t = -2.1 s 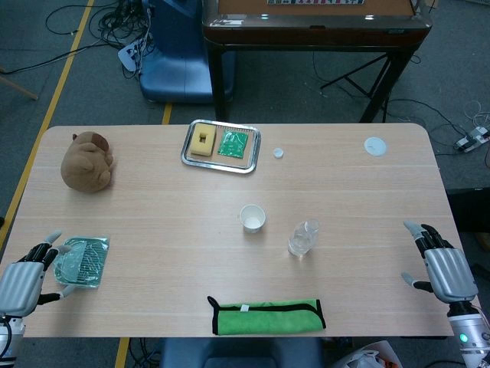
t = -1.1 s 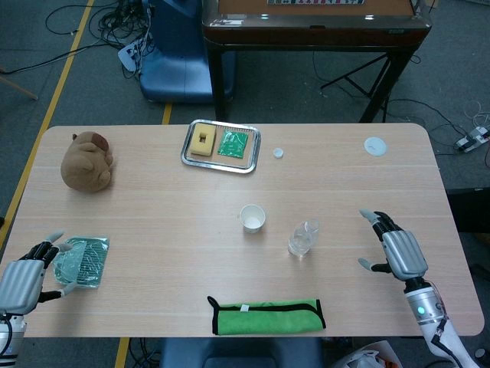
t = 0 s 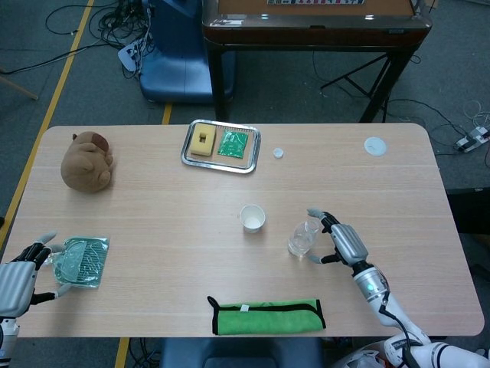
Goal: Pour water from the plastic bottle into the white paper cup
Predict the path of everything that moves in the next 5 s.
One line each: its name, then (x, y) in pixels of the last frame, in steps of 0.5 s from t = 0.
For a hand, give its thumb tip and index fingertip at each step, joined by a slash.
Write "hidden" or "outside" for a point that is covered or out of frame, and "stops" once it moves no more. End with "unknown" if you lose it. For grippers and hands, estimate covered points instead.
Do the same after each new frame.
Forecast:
clear plastic bottle: (303, 238) (301, 239) (297, 241) (294, 242) (292, 245) (292, 245) (293, 247) (301, 240) (314, 229) (320, 220) (315, 216)
left robot hand: (70, 284)/(57, 232) (70, 284)/(55, 232) (68, 284)/(54, 233) (68, 284)/(54, 235) (67, 284)/(53, 236) (67, 285)/(52, 236) (66, 284)/(51, 236) (66, 284)/(51, 236) (65, 283)/(50, 235) (61, 282)/(46, 233) (58, 281)/(41, 231)
right robot hand: (308, 256)/(308, 211) (300, 258)/(298, 214) (296, 259)/(290, 218) (293, 260)/(286, 221) (289, 263)/(283, 225) (287, 262)/(281, 230) (286, 263)/(283, 236) (294, 256)/(291, 229) (310, 244)/(307, 215) (321, 234)/(316, 204) (321, 230)/(314, 200)

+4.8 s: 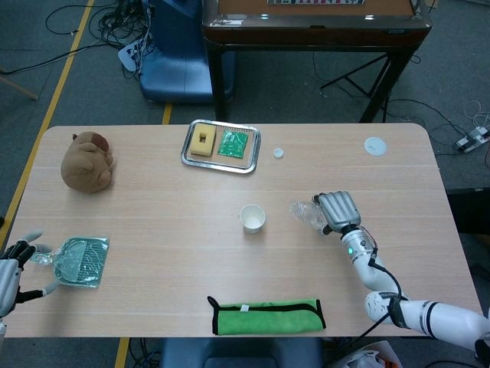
clear plastic bottle: (315, 217) (314, 215) (314, 212) (310, 212) (308, 212) (304, 210) stops
right robot hand: (319, 231)/(313, 201) (323, 228)/(316, 200) (326, 225)/(318, 199) (323, 224)/(315, 199) (317, 222)/(308, 198) (311, 220)/(302, 197) (306, 218)/(298, 196) (305, 217)/(296, 196) stops

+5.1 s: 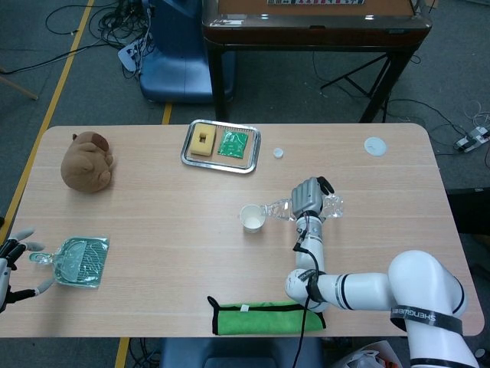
clear plastic bottle: (302, 208) (304, 208) (305, 208) (305, 208) (305, 208) (303, 210) (299, 211) (297, 211) (301, 215) (312, 219) (316, 219)
left robot hand: (53, 279)/(34, 229) (53, 279)/(34, 229) (53, 279)/(33, 229) (53, 279)/(33, 229) (53, 279)/(34, 229) (53, 279)/(34, 230) (54, 280)/(35, 230) (58, 281)/(40, 232) (63, 283)/(48, 234) stops
right robot hand: (302, 216)/(296, 196) (303, 216)/(296, 196) (303, 216)/(296, 196) (303, 216)/(297, 196) (303, 216)/(297, 196) (305, 218)/(297, 198) (307, 220)/(298, 198) (308, 224)/(300, 197) (308, 229)/(303, 200) (309, 233)/(309, 203) (308, 234)/(312, 205)

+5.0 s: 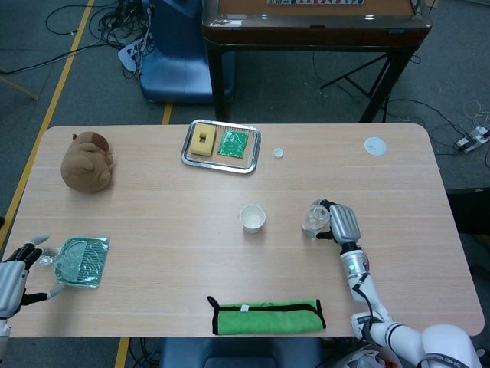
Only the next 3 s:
left robot hand: (64, 284)/(49, 235) (64, 284)/(48, 236) (65, 284)/(50, 237) (67, 286)/(53, 237) (70, 286)/(58, 238) (75, 288)/(63, 239) (77, 289)/(66, 240)
right robot hand: (308, 234)/(312, 205) (309, 237)/(316, 205) (317, 235)/(320, 199) (333, 239)/(333, 197) (358, 254)/(356, 209) (390, 273)/(388, 225) (404, 287)/(403, 238)

